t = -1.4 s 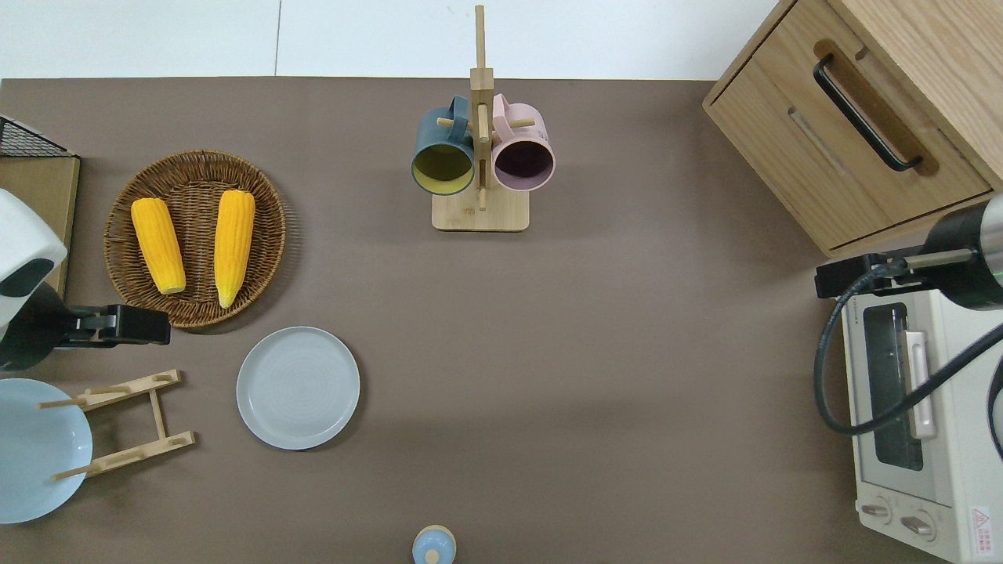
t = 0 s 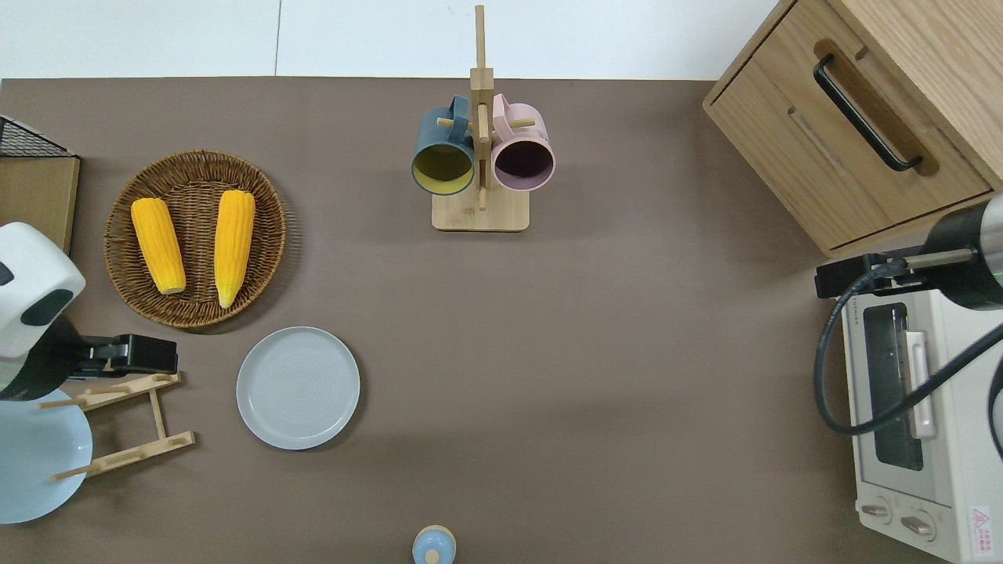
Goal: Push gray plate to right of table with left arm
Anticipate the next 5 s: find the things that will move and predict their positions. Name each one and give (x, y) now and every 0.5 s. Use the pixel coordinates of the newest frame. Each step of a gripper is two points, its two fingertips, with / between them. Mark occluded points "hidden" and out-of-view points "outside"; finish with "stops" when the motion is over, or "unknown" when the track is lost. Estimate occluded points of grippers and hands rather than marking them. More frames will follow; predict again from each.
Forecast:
gray plate: (298, 387) (298, 387) (298, 387) (298, 387) (298, 387) (299, 387) (314, 386) (347, 384) (403, 380) (486, 377) (534, 380)
robot's left gripper: (173, 369)/(89, 375) (202, 391)/(125, 397) (248, 391)/(184, 398) (271, 389)/(214, 395) (278, 393)/(223, 398) (264, 393)/(232, 396) (253, 393)/(250, 393) (287, 393)/(284, 393) (349, 394)/(346, 394) (435, 394)/(433, 395) (484, 400)/(481, 401)

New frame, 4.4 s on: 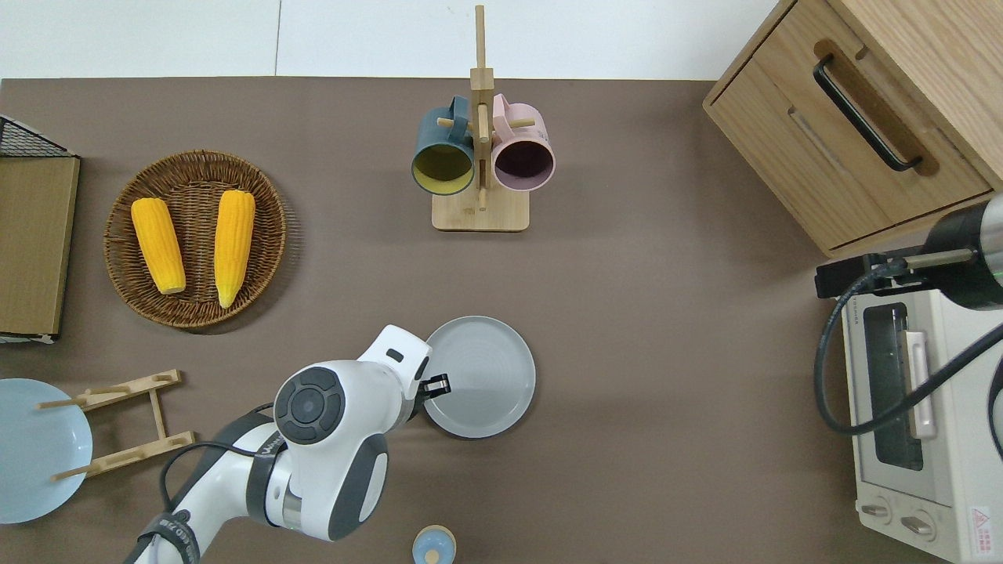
gray plate: (476, 376) (525, 380) (556, 382) (578, 384) (594, 385) stops
robot's left gripper: (424, 394)/(421, 395) (476, 400)/(473, 400) (512, 404)/(509, 405) (542, 410)/(540, 411) (545, 411)/(543, 412) (562, 405)/(536, 416) (563, 394)/(512, 415) (513, 365)/(456, 384) (401, 342)/(336, 357) (279, 335)/(209, 347) (199, 333)/(124, 341)

